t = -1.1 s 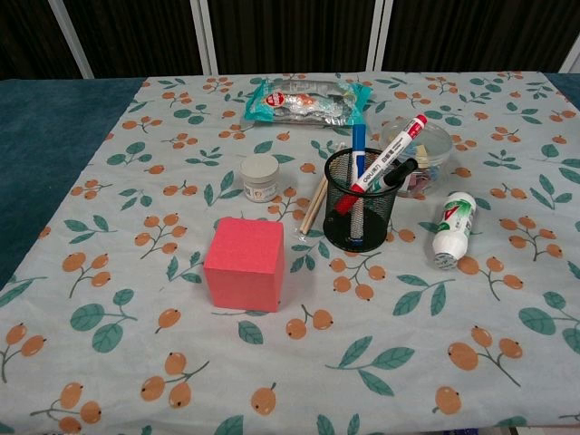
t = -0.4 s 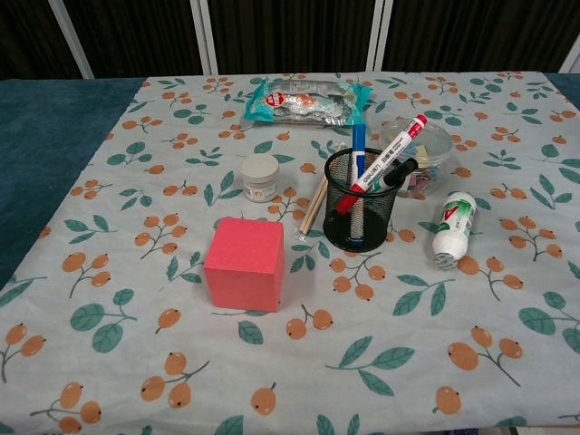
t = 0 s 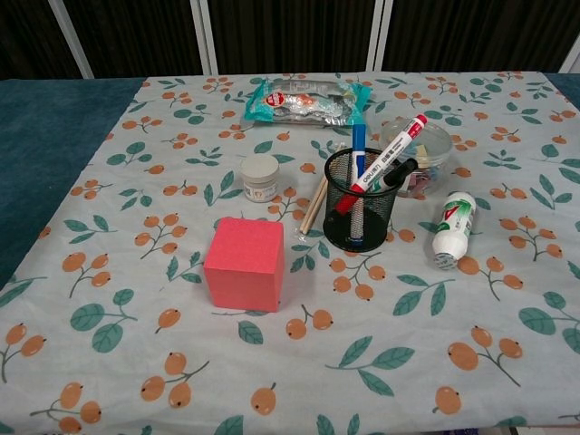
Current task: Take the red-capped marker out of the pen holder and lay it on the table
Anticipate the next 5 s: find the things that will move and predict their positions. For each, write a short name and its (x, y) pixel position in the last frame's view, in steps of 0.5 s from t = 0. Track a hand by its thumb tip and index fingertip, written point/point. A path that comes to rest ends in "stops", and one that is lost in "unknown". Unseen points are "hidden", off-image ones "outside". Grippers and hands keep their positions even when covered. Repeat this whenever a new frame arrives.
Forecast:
red-capped marker: (381, 164) (381, 164) (381, 164) (381, 164) (381, 164) (381, 164) (380, 164) (379, 163) (391, 127) (439, 80) (508, 82)
black mesh pen holder: (360, 200) (360, 200) (360, 200) (360, 200) (360, 200) (360, 200) (359, 200) (358, 200) (357, 183) (352, 186) (352, 186)
blue-capped marker: (358, 185) (358, 185) (358, 185) (358, 185) (358, 185) (358, 185) (358, 185) (357, 184) (368, 160) (358, 168) (357, 168)
black-capped marker: (374, 189) (374, 189) (374, 189) (374, 189) (374, 189) (374, 189) (374, 189) (373, 188) (375, 175) (361, 187) (359, 187)
black five-fingered robot hand: outside (529, 54)/(497, 11) (527, 121)/(488, 88) (438, 130)/(419, 105) (409, 134)/(396, 111) (407, 133)/(402, 115) (405, 131)/(405, 117) (405, 131)/(407, 119) (410, 93)/(418, 78) (463, 37)/(472, 18) (536, 43)/(546, 24)

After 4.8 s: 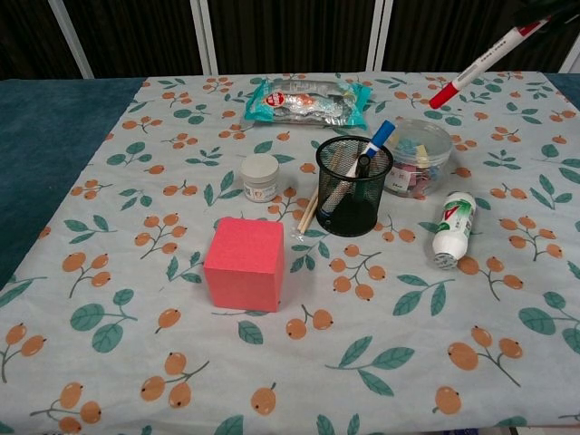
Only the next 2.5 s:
red-capped marker: (489, 62) (536, 112) (526, 146) (527, 208) (527, 220) (527, 220)
black five-fingered robot hand: (516, 19)/(526, 1) (565, 79)/(577, 60) (546, 121)/(558, 102) (553, 140)/(530, 93) outside outside

